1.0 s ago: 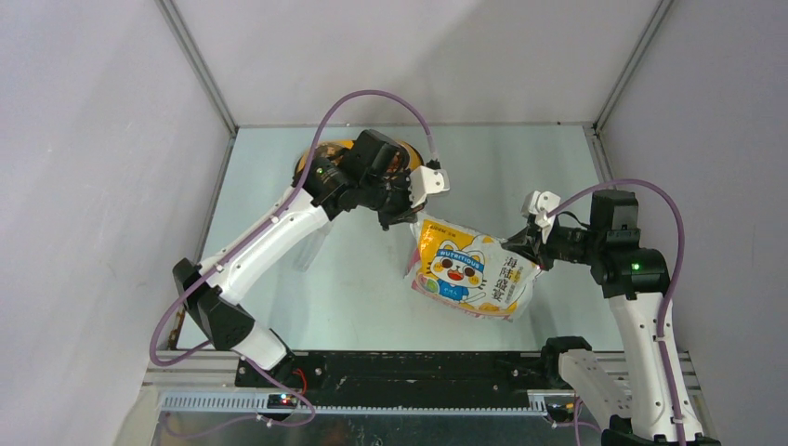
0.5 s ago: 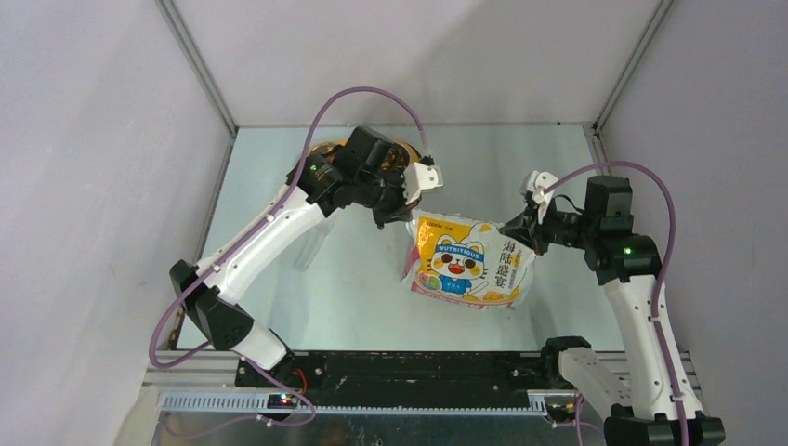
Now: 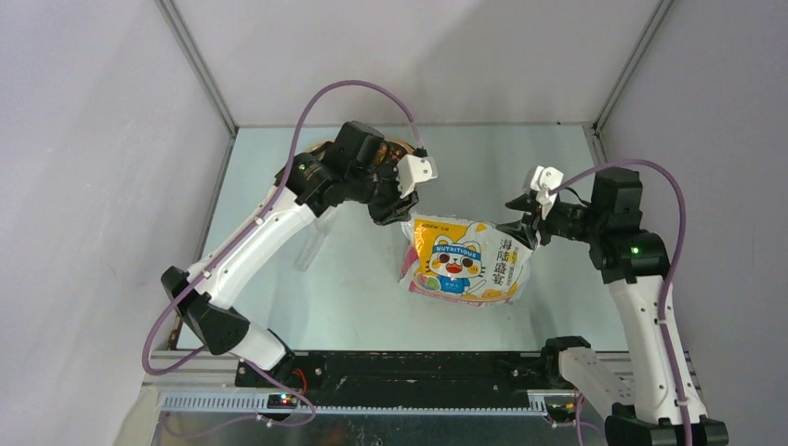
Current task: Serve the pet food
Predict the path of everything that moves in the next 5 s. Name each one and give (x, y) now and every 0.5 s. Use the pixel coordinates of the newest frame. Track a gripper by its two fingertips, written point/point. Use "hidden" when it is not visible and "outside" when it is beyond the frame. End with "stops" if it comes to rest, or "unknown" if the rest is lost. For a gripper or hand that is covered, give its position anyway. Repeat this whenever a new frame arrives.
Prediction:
robot's left gripper: (406, 202)/(410, 218) (404, 189)/(413, 225) (409, 195)/(416, 225) (414, 215)/(415, 215) stops
robot's right gripper: (497, 224)/(505, 205) (506, 229)/(516, 203) (518, 235)/(528, 213) (518, 224)/(518, 224) (519, 226)/(522, 220) (531, 226)/(531, 226) (524, 229)/(533, 214) (506, 228)/(515, 209) (506, 219)/(506, 219) (512, 223)/(513, 222) (515, 226)/(521, 216)

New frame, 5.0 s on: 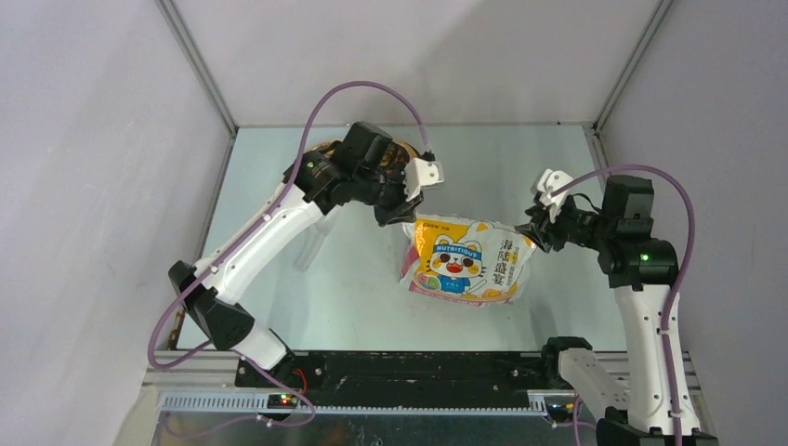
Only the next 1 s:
robot's left gripper: (414, 213)/(415, 219) (388, 177)/(399, 216) (334, 167)/(359, 199)
robot's right gripper: (516, 226)/(524, 212) (519, 223)/(543, 192) (552, 187)/(597, 167)

